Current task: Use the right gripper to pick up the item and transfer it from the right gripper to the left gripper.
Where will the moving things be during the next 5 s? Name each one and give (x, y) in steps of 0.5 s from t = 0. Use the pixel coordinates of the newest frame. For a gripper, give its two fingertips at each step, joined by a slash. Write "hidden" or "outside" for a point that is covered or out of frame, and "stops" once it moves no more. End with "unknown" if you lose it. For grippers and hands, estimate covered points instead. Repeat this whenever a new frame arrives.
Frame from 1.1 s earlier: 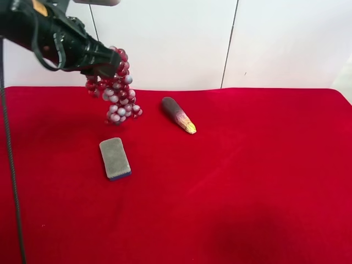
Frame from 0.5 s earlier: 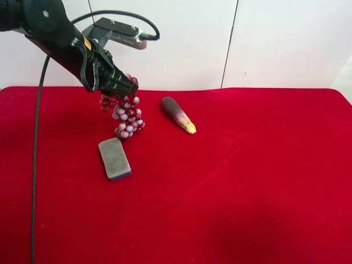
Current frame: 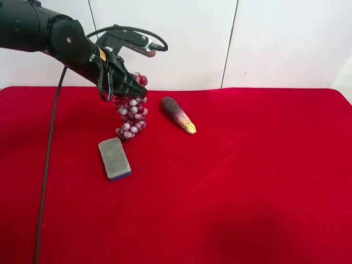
bunch of red grapes: (131, 108) (134, 108) (166, 135) stops
black robot gripper: (147, 90)/(142, 98) (149, 90)/(145, 98) (150, 95)/(147, 106) (148, 97)/(145, 108) (132, 92)/(128, 103) (114, 98)/(109, 108) (91, 128)/(84, 139) (58, 162)/(50, 174) (29, 203)/(20, 217) outside outside

